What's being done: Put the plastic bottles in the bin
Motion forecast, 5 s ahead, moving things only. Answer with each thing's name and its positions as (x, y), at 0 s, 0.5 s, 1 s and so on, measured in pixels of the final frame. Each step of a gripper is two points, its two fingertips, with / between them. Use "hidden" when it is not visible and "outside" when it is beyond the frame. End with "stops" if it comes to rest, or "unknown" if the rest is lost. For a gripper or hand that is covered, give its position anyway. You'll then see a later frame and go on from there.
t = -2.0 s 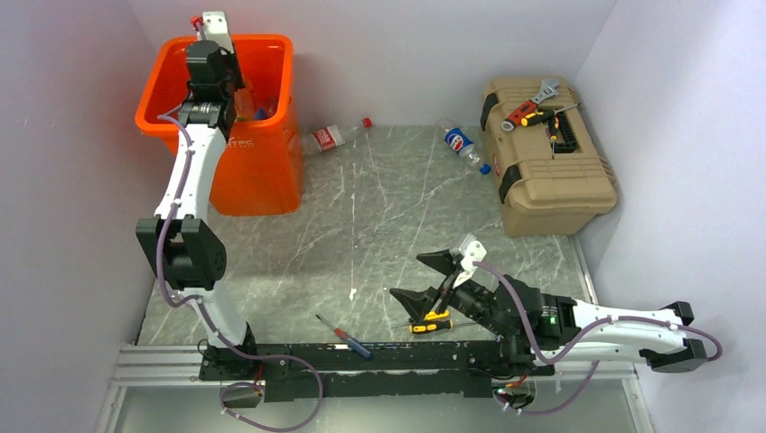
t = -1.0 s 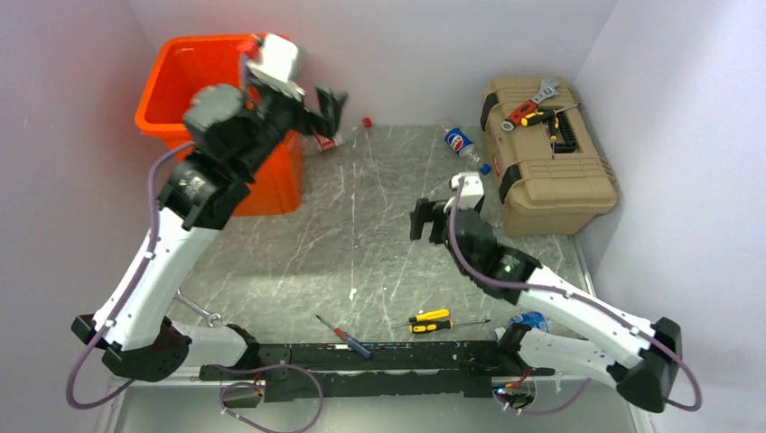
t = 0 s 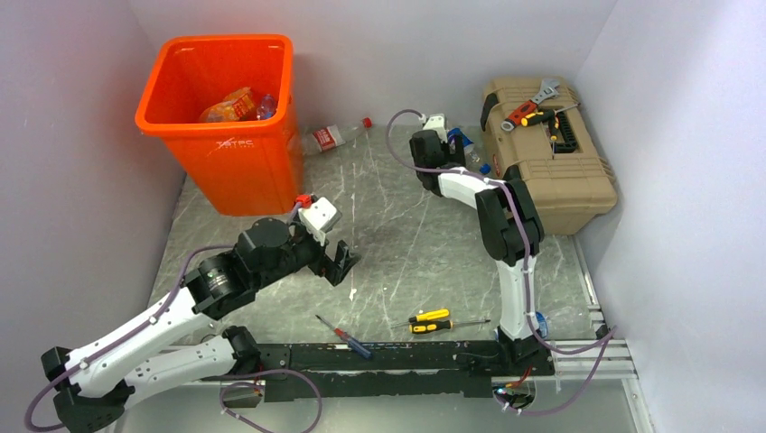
Pepsi bottle with blue cap: (462, 146) hidden hidden (453, 149) (443, 150) (442, 156) (421, 163) (381, 186) (381, 223) (381, 237) (379, 239)
robot's left gripper: (333, 227)/(360, 255) (338, 234)/(364, 261) (340, 236)/(366, 263) (342, 237)/(367, 264) (342, 238)/(367, 264) (335, 233)/(363, 258) (312, 224)/(345, 243) (329, 214)/(356, 246) (347, 205)/(348, 243) (373, 208)/(362, 241) (376, 218)/(370, 235)
robot's right gripper: (431, 160)/(461, 157) (448, 152)/(477, 150) (451, 149)/(480, 147) (432, 162)/(460, 161) (432, 168)/(454, 168) (435, 178)/(448, 179) (416, 183)/(430, 183) (388, 238)/(398, 231) (399, 274)/(409, 269) (398, 280)/(405, 274) (398, 281)/(405, 274)

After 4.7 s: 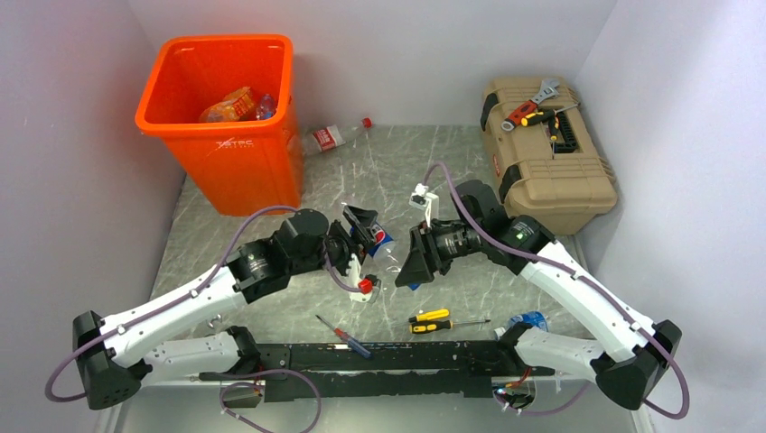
Pepsi bottle with blue cap: (379, 239) (378, 239) (380, 240) (386, 241) (394, 236) (403, 229) (406, 230) (402, 235) (396, 232) (370, 206) (268, 80)
robot's left gripper: (377, 215)/(367, 240) (375, 219)/(371, 236) (378, 233)/(381, 253) (394, 240)/(398, 260) (402, 247)/(405, 265) (413, 251)/(415, 267) (368, 208)/(384, 247) (404, 174)/(425, 200) (410, 197)/(417, 205) (390, 180)/(400, 189) (247, 28)/(266, 32)
robot's right gripper: (397, 282)/(404, 276) (395, 279)/(410, 263) (427, 246)/(445, 216) (435, 247)/(454, 218) (420, 251)/(430, 216) (392, 242)/(396, 223) (392, 237)/(398, 223) (386, 242)/(394, 228) (384, 242)/(392, 228) (382, 247)/(401, 221) (403, 258)/(423, 233)

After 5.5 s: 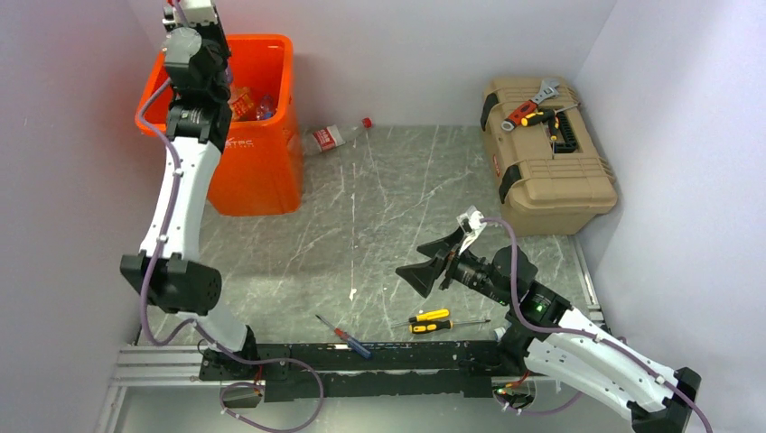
Pepsi bottle with blue cap: (218, 69) (250, 109) stops
clear bottle with red label and red cap: (333, 136) (333, 136) (333, 136) (333, 136) (333, 136) (333, 136) (333, 136) (349, 137) (385, 143) (399, 153) (408, 166)
robot's left gripper: (191, 18)/(207, 17) (229, 17)/(278, 15) (360, 68)/(401, 91) (360, 117)/(381, 146) (343, 136)/(355, 163) (339, 127)/(349, 152) (331, 128)/(338, 143) (337, 134)/(341, 143) (395, 130)/(401, 139) (390, 122)/(401, 129) (402, 189)/(405, 195)
robot's right gripper: (397, 267)/(417, 247) (401, 267)/(424, 250) (417, 258)/(444, 246) (431, 254)/(456, 246) (424, 268)/(450, 260) (420, 276)/(447, 270) (417, 274)/(444, 269) (418, 273)/(444, 269) (425, 266)/(451, 261) (429, 244)/(455, 233) (420, 245)/(438, 219)

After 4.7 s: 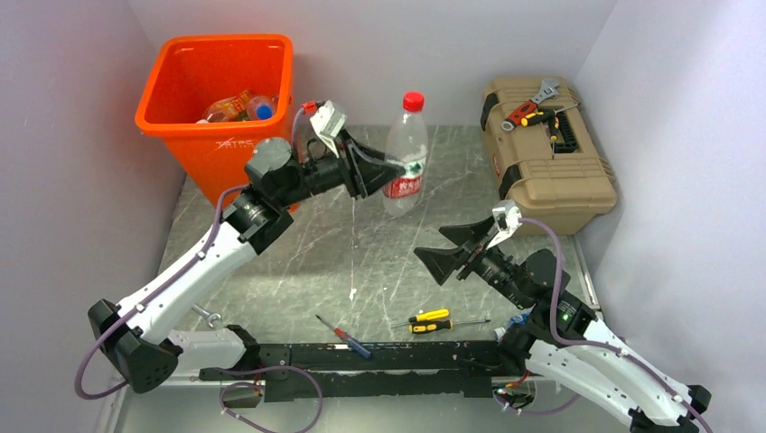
Pepsi bottle with blue cap: (251, 109) (251, 109) (251, 109) (251, 109) (251, 109) (251, 109) (251, 109) (251, 109) (249, 110) (244, 112) (237, 115)
clear bottle with red label and red cap: (406, 158) (410, 174) (414, 189) (413, 195) (410, 201) (405, 200) (370, 166) (273, 55) (260, 68) (251, 88) (254, 102)
robot's left gripper: (397, 160)/(403, 168) (404, 191)/(406, 197) (407, 197)/(407, 204) (397, 188)/(404, 212) (392, 134)/(411, 161) (414, 162)/(419, 169) (369, 122)/(380, 131) (253, 7)/(274, 15) (233, 20)/(248, 22) (213, 61)/(228, 62) (185, 41)/(229, 43)
robot's right gripper: (416, 247)/(439, 227) (416, 236)/(435, 208) (394, 226)/(403, 212) (399, 232)/(405, 221) (401, 236)/(408, 225) (400, 238)/(408, 228) (399, 247)/(420, 218) (407, 252)/(427, 222) (419, 258)/(439, 227) (420, 258)/(441, 228) (430, 234)/(459, 215)

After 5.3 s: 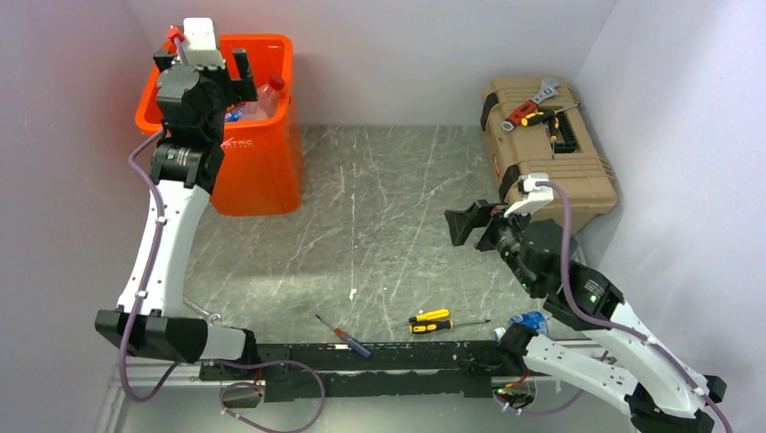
blue-label bottle with white cap: (542, 324) (542, 324) (542, 324) (542, 324) (542, 324) (542, 324) (542, 324) (542, 324) (537, 320) (532, 317) (508, 287)
robot's left gripper: (194, 66)/(243, 65) (344, 155)/(374, 183) (434, 272)/(443, 304) (483, 295)/(485, 313) (492, 305)/(495, 328) (492, 308)/(496, 332) (501, 311)/(505, 335) (502, 323)/(505, 344) (502, 331)/(503, 341) (500, 330)/(501, 340) (477, 280)/(480, 291)
robot's right gripper: (446, 210)/(484, 208) (460, 217)/(498, 226) (505, 208)/(531, 216) (508, 221)/(529, 217) (506, 224)/(527, 219) (498, 225)/(520, 221) (497, 226)/(518, 222) (496, 226)/(518, 222) (496, 225)/(518, 222) (496, 225)/(518, 222) (490, 223)/(515, 220)

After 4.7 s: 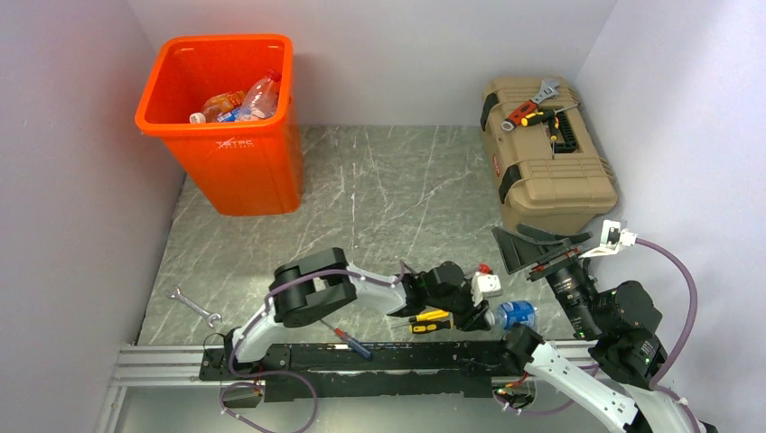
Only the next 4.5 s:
blue-label bottle with white cap: (529, 315) (488, 260) (420, 294) (404, 313) (403, 308) (405, 289) (406, 267) (408, 245) (408, 232) (407, 230)
robot's left gripper: (487, 317)/(489, 327) (447, 265)/(451, 276) (371, 287)/(371, 302) (359, 301)/(356, 316) (360, 295)/(357, 310) (359, 291)/(357, 306) (340, 233)/(353, 283) (357, 198)/(385, 228) (396, 193)/(422, 221) (395, 206)/(420, 226)
robot's right gripper: (495, 225)/(518, 222) (483, 218)/(512, 215) (429, 242)/(455, 208) (423, 310)/(423, 267) (411, 325)/(413, 288) (399, 328)/(400, 305) (396, 302)/(399, 282) (388, 258)/(397, 244) (383, 249)/(392, 235) (382, 246)/(393, 232)

